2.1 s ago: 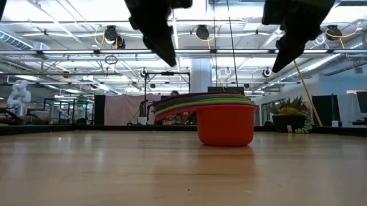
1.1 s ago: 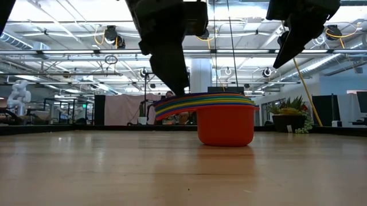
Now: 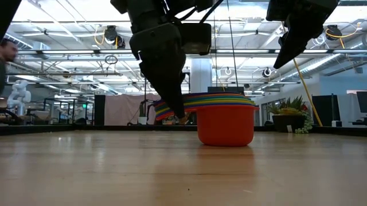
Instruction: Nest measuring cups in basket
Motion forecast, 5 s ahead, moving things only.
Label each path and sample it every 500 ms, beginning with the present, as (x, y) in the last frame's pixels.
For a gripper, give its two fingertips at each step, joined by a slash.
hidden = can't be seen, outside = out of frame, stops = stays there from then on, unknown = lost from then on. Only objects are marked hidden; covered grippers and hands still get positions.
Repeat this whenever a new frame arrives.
stack of colorful measuring cups: (218, 116) (218, 116) (218, 116) (218, 116) (218, 116) (218, 116) (220, 116) (222, 116) (227, 116) (230, 116) (233, 116)
robot's left gripper: (182, 117)/(181, 116) (182, 117)/(181, 116) (183, 117)/(182, 115) (171, 120)/(169, 120) (183, 113)/(182, 111) (177, 100)/(174, 97) (183, 105)/(180, 103) (189, 108)/(185, 106) (192, 118)/(189, 117) (198, 119)/(195, 118) (199, 119)/(197, 118)
robot's right gripper: (278, 59)/(275, 67) (278, 59)/(275, 67) (278, 59)/(275, 67) (274, 56)/(271, 64) (273, 54)/(270, 63) (272, 55)/(270, 63) (273, 55)/(270, 64) (274, 56)/(271, 64) (276, 57)/(272, 65) stops

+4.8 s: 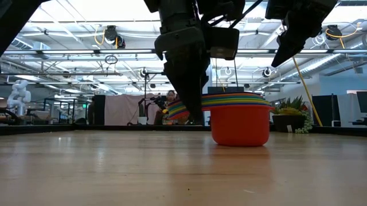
stack of colorful measuring cups: (232, 116) (235, 116) (236, 116) (235, 110) (233, 107) (232, 109) (234, 110) (235, 112) (234, 113) (232, 115) (230, 116)
robot's left gripper: (199, 119)/(197, 118) (199, 119)/(197, 118) (197, 119)/(196, 119) (194, 117)/(192, 116) (192, 103)/(190, 100) (193, 102)/(191, 100) (201, 101)/(200, 98) (203, 100)/(202, 97) (195, 114)/(194, 113) (199, 118)/(200, 118) (202, 126)/(202, 127)
robot's right gripper: (277, 57)/(273, 66) (277, 58)/(273, 66) (277, 58)/(273, 66) (279, 59)/(275, 67) (282, 62)/(278, 69) stops

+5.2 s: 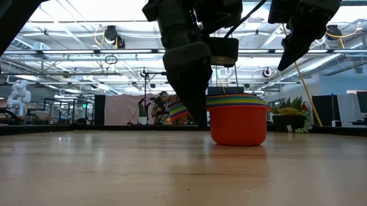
stack of colorful measuring cups: (231, 116) (241, 116) (253, 112) (248, 105) (243, 98) (234, 97) (222, 100) (211, 103) (170, 106) (124, 110) (94, 103)
robot's left gripper: (203, 126)/(203, 127) (206, 125)/(207, 125) (219, 117)/(220, 116) (213, 114)/(213, 114) (211, 102)/(212, 101) (205, 99)/(206, 99) (194, 102)/(193, 101) (178, 102)/(175, 102) (146, 104)/(142, 104) (93, 111)/(87, 111) (65, 103)/(59, 101)
robot's right gripper: (282, 62)/(279, 69) (282, 62)/(279, 69) (289, 66)/(285, 73) (290, 67)/(287, 73) (290, 67)/(287, 73) (291, 68)/(288, 74) (291, 68)/(288, 74) (292, 68)/(289, 74) (293, 69)/(290, 75) (289, 67)/(287, 73) (288, 66)/(287, 73)

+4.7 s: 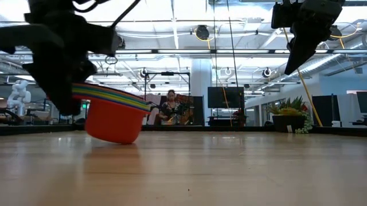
stack of colorful measuring cups: (110, 112) (83, 97) (56, 95) (27, 84) (6, 72) (1, 62) (1, 49) (2, 40) (1, 33) hidden hidden
robot's left gripper: (76, 116)/(68, 117) (49, 102)/(41, 100) (14, 102)/(4, 100) outside outside outside outside outside outside outside outside
robot's right gripper: (288, 66)/(286, 73) (288, 66)/(286, 73) (288, 66)/(287, 73) (287, 66)/(287, 73) (287, 66)/(287, 73) (288, 66)/(289, 74) (296, 71)/(297, 78) (307, 77)/(307, 80) (301, 79)/(304, 81) (283, 75)/(291, 80) (279, 73)/(290, 80)

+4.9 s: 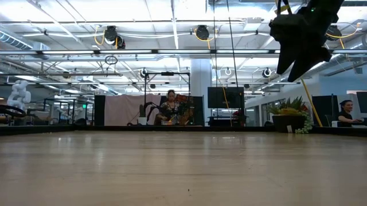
robot's right gripper: (278, 73)/(289, 81) (281, 74)/(292, 81) (281, 73)/(292, 81) (280, 73)/(293, 81) (280, 73)/(293, 81) (280, 73)/(293, 81) (281, 74)/(294, 82) (283, 75)/(296, 82) (283, 75)/(296, 82) (284, 76)/(297, 83) (289, 78)/(301, 84)

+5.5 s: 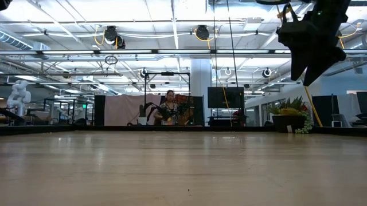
robot's right gripper: (292, 79)/(304, 85) (298, 82)/(309, 85) stops

